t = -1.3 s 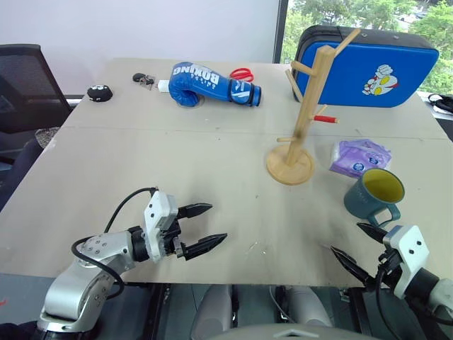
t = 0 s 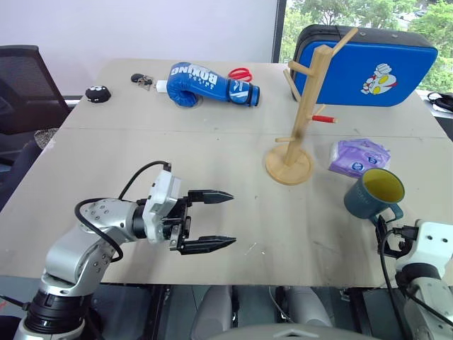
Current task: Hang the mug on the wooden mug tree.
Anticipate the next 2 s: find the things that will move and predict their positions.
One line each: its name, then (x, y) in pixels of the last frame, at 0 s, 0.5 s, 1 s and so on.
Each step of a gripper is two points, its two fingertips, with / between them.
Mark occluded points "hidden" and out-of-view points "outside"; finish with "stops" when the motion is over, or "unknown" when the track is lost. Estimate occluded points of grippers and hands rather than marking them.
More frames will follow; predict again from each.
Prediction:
teal mug with yellow interior: (374, 196) (378, 203) (367, 165) (322, 132) (310, 147)
left gripper: (234, 198)/(236, 239) (232, 194)/(238, 236) (213, 180)/(219, 219) (200, 176)/(209, 211) (202, 174)/(217, 205)
right gripper: (379, 215)/(396, 212) (391, 212)/(399, 209) (385, 163)/(389, 158) (332, 128)/(336, 123) (335, 149)/(350, 132)

